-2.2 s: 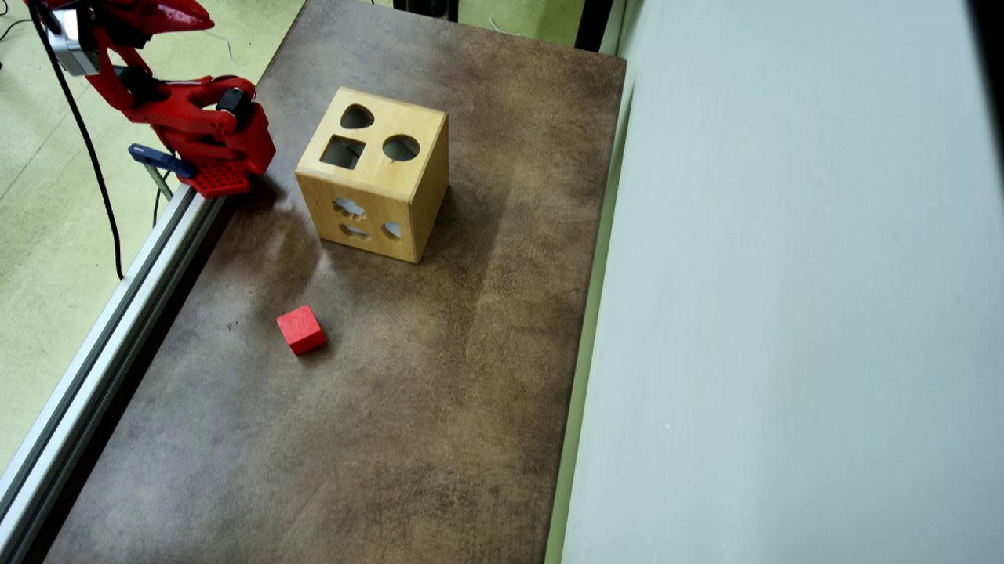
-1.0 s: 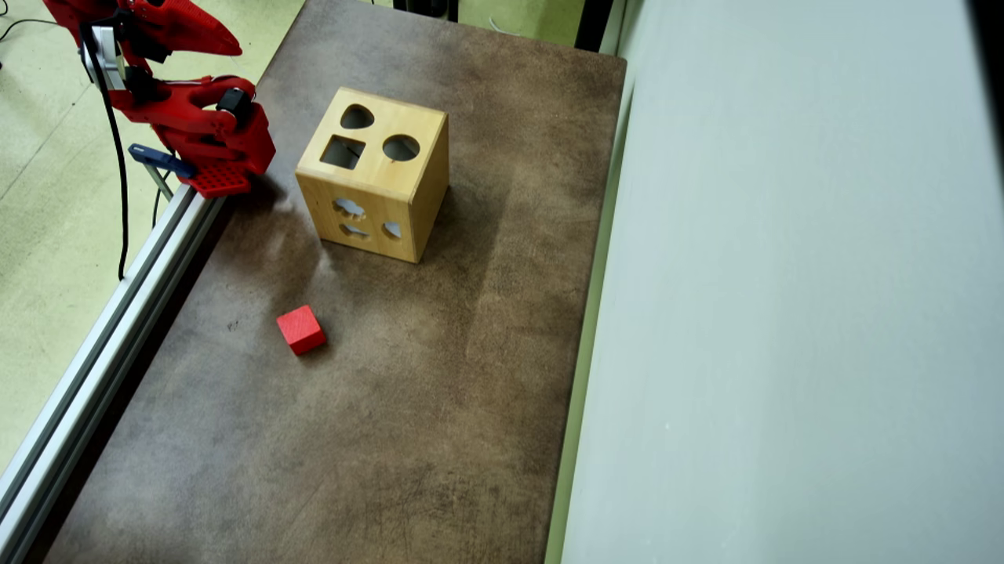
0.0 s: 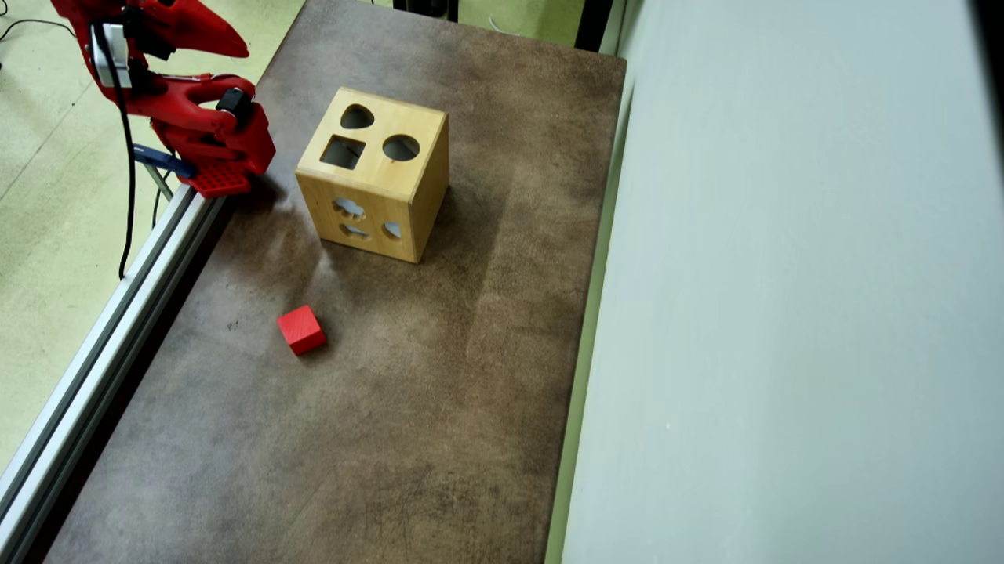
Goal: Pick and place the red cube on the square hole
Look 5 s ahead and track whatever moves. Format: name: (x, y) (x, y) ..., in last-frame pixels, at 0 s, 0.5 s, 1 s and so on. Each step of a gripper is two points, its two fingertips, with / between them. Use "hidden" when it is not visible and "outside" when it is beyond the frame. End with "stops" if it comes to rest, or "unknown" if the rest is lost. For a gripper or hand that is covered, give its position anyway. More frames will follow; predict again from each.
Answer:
gripper: (259, 53)/(259, 53) (278, 95)/(278, 95) (264, 189)/(263, 189) (267, 197)/(266, 197) (266, 210)/(258, 212) (234, 229)/(155, 239) (262, 260)/(187, 270) (289, 312)/(222, 339) (281, 333)/(216, 362) (286, 354)/(221, 383) (296, 342)/(234, 373)

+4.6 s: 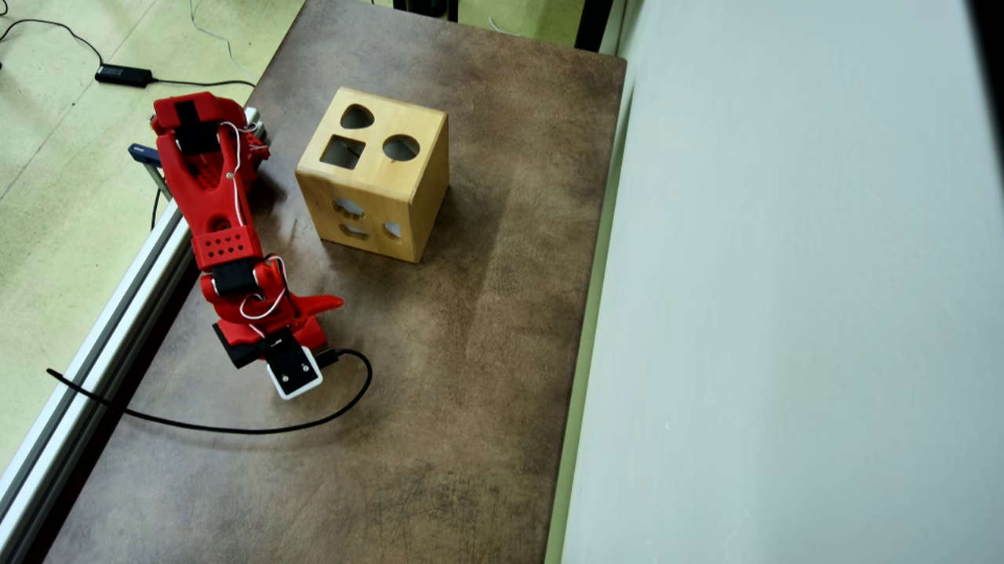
red cube: (301, 331) (301, 331) (301, 331) (301, 331) (301, 331) (300, 331) (300, 331) (300, 331) (295, 333) (288, 327) (290, 284)
gripper: (285, 348)/(222, 377) (297, 341)/(236, 373) (295, 331)/(236, 362) (295, 331)/(235, 362) (295, 332)/(241, 360) (296, 334)/(252, 356) (297, 336)/(270, 349) (297, 336)/(272, 349) (289, 338)/(263, 350) (288, 338)/(267, 348) (280, 342)/(255, 352)

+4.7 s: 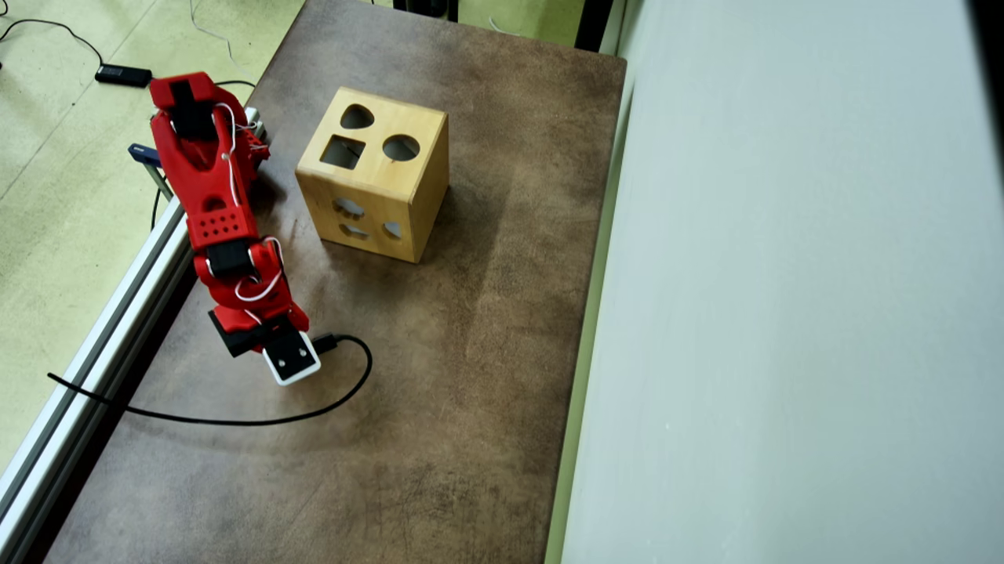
red cube: (286, 321) (292, 259) (299, 197) (306, 135) (327, 105) (323, 137) (324, 138) (332, 134) (343, 137) (340, 144) (340, 145)
gripper: (286, 342)/(263, 352) (269, 318)/(242, 327) (261, 244)/(232, 254) (308, 150)/(286, 165) (335, 119)/(321, 137) (323, 144)/(311, 161) (322, 144)/(311, 162) (327, 139)/(315, 156) (345, 143)/(333, 160) (337, 151)/(325, 169) (334, 154)/(322, 171)

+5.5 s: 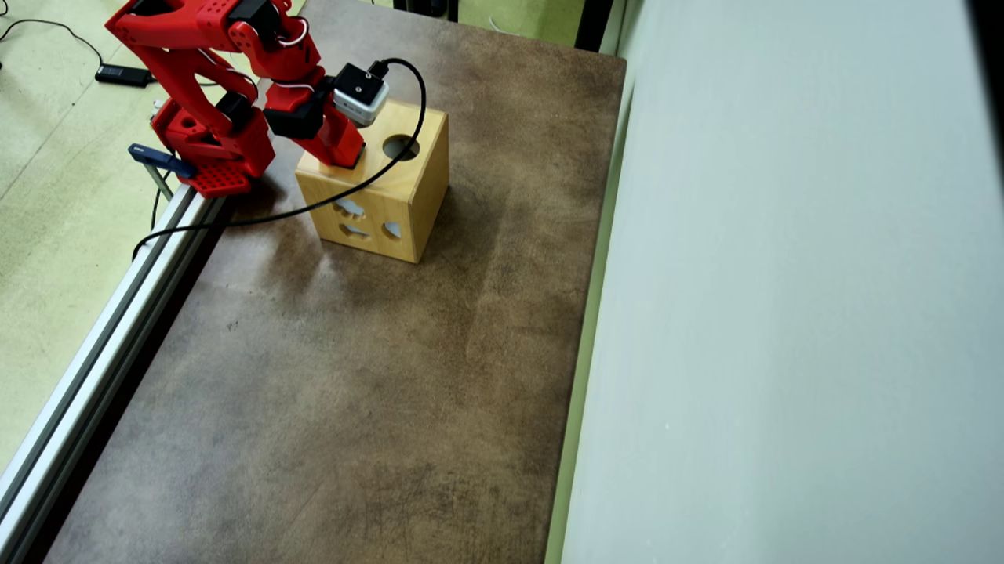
gripper: (334, 154)/(322, 171) (333, 154)/(320, 171) (333, 154)/(315, 177) (330, 140)/(267, 206) (328, 138)/(265, 205) (303, 118)/(237, 187) (327, 120)/(267, 193) (335, 111)/(295, 187) (297, 57)/(264, 145) outside/(239, 108) (229, 16)/(244, 85)

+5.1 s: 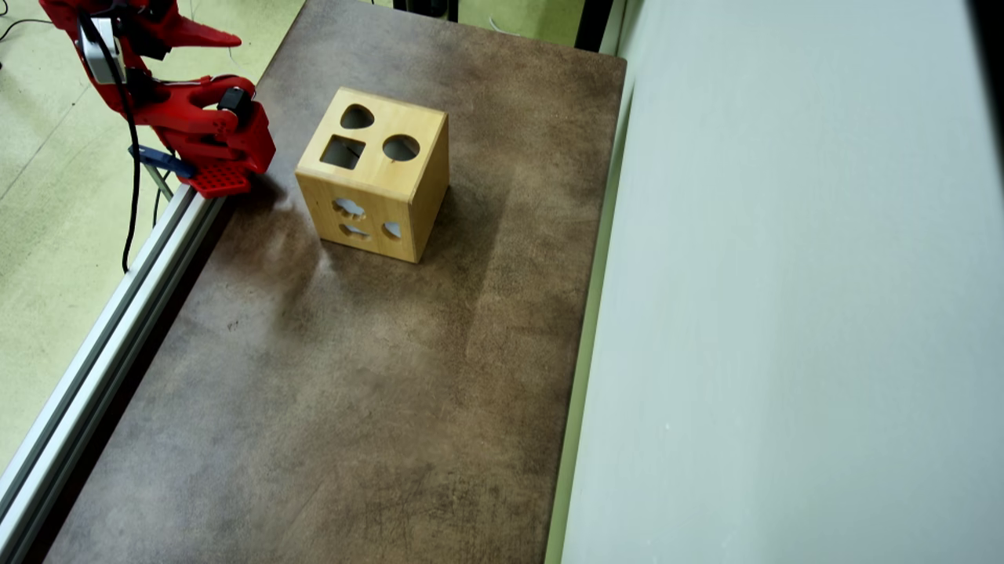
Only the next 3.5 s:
gripper: (231, 26)/(238, 90) (234, 35)/(236, 92) (247, 42)/(247, 82) (252, 43)/(252, 56) (230, 23)/(230, 23) stops

